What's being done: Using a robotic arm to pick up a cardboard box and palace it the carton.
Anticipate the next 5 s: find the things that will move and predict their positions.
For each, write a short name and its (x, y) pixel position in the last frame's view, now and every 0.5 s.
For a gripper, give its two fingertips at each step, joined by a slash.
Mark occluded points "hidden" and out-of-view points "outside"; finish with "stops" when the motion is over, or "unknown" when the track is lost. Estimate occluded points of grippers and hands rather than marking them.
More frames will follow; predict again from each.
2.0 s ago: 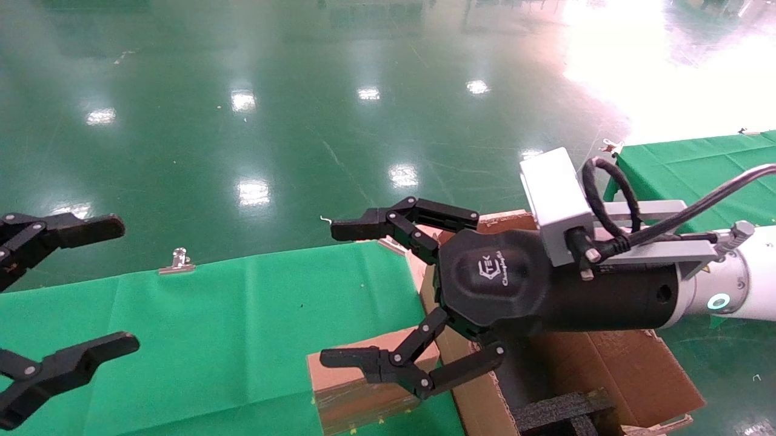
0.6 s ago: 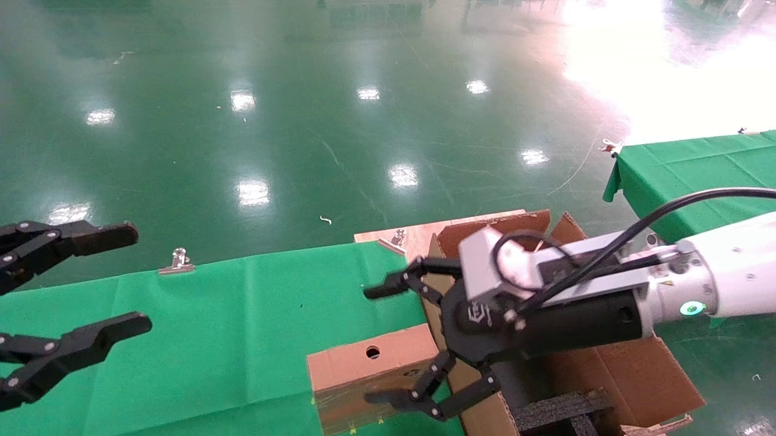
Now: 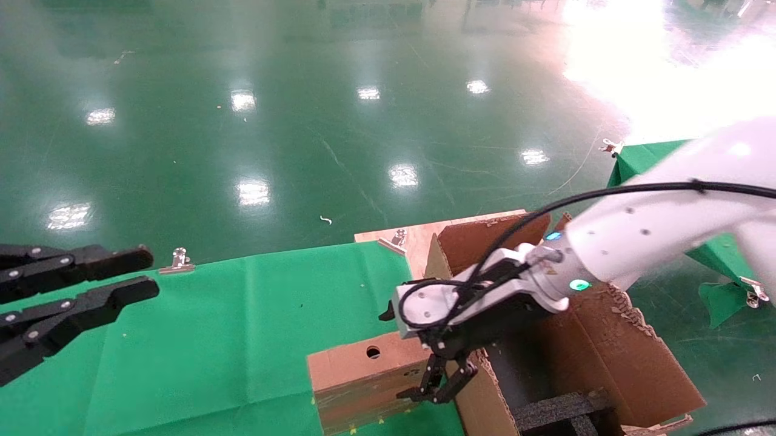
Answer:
small brown cardboard box: (372, 380) (372, 380) (372, 380) (374, 381) (375, 365) (384, 278) (445, 178) (557, 235) (593, 270) (592, 294) (592, 309)
robot's left gripper: (52, 313)/(48, 276) (54, 298)/(53, 288) (53, 305)/(50, 282) (46, 329)/(38, 265) (29, 356)/(18, 251) (23, 363)/(12, 248) stops
robot's right gripper: (398, 391)/(384, 329) (408, 388)/(387, 333) (411, 385)/(389, 334) (405, 382)/(389, 341) (397, 369)/(389, 349) (403, 261)/(400, 244) (484, 170)/(483, 152) (598, 217)/(600, 200) (625, 257)/(628, 241) (612, 277)/(621, 267) (610, 301)/(621, 294)

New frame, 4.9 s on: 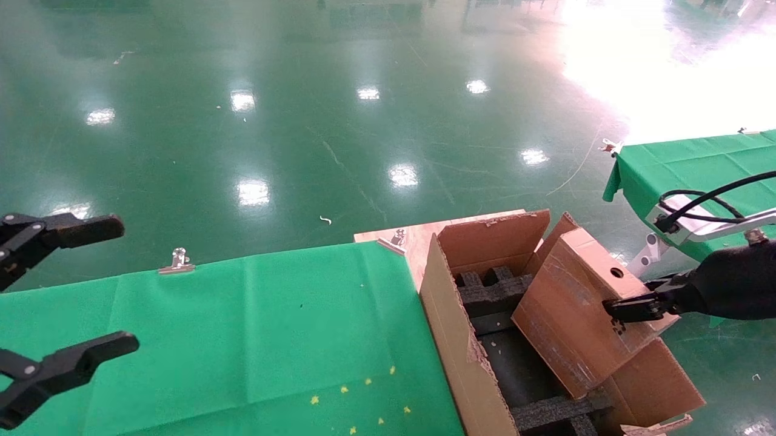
small brown cardboard box: (592, 311) (593, 304) (603, 308) (599, 309) (589, 321) (579, 331) (574, 341) (572, 348) (563, 353) (554, 356) (550, 351)
robot's right gripper: (610, 299)/(621, 292) (611, 299)/(623, 294) (615, 297)/(628, 292) (611, 300)/(624, 296) (599, 314)/(612, 311) (585, 329)/(596, 326) (578, 348)/(588, 346) (573, 362)/(583, 359) (573, 357)/(588, 353) (568, 320)/(595, 315) (522, 229)/(560, 225)

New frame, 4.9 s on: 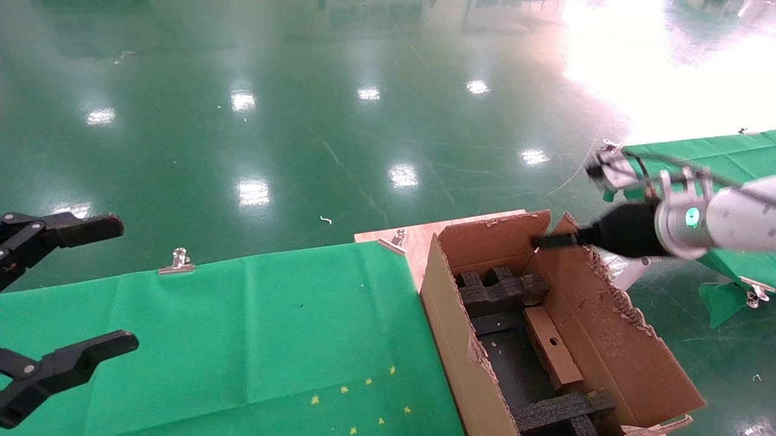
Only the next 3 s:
robot's right gripper: (533, 246)/(570, 242) (499, 206)/(538, 203) (459, 232)/(494, 220) (403, 267)/(432, 239) (356, 301)/(377, 249) (333, 334)/(342, 246) (334, 348)/(339, 241)

